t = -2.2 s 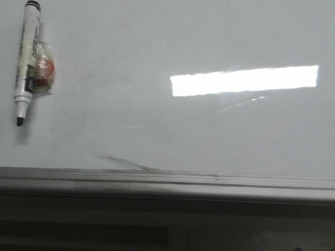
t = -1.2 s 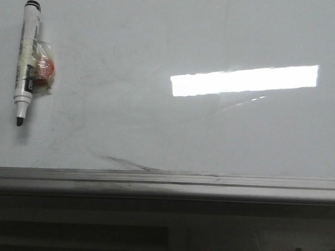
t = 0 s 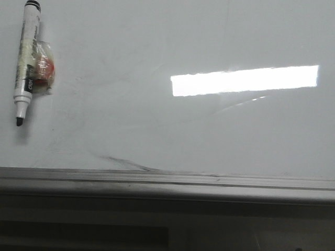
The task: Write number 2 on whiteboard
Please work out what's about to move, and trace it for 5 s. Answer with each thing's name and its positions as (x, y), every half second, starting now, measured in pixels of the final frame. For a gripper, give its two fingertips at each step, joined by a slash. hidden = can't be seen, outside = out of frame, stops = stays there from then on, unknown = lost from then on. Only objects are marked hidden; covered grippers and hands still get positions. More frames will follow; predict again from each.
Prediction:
white marker with taped red magnet: (29, 64) (29, 64) (29, 64) (29, 64) (29, 64) (39, 63) (62, 55) (82, 45) (83, 45) (86, 40) (79, 41)
left gripper: outside outside outside outside (42, 77)/(27, 73) (49, 82)/(34, 74) (59, 86)/(44, 68) (65, 87)/(54, 59) (66, 84)/(56, 56) (70, 79)/(58, 51) (65, 79)/(53, 49)
right gripper: outside outside outside outside outside outside outside (150, 10)/(171, 7) (74, 26)/(113, 26) outside (109, 35)/(118, 21)

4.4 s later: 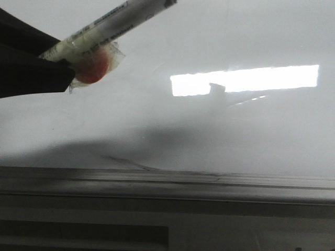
white marker with taped red magnet: (88, 40) (80, 41) (83, 35) (102, 19) (128, 12) (156, 6) (168, 21) (151, 94) (227, 73) (129, 18) (67, 28)
left gripper: (71, 79)/(59, 51) (66, 79)/(54, 49) (63, 79)/(51, 48) outside outside outside outside outside outside outside (57, 83)/(42, 37)
right gripper: outside outside (119, 28)/(124, 16) (144, 11)/(141, 3) outside outside outside (172, 87)/(175, 72) (263, 64)/(262, 51) (164, 3)/(162, 0) (93, 9)/(88, 0)

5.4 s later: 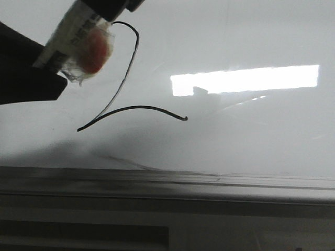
white marker with taped red magnet: (74, 33) (56, 46) (37, 58) (27, 66) (28, 68) (30, 69) stops
left gripper: (62, 89)/(43, 56) (53, 95)/(36, 71) (45, 101)/(28, 85) (39, 104)/(24, 94) outside outside outside outside outside outside outside

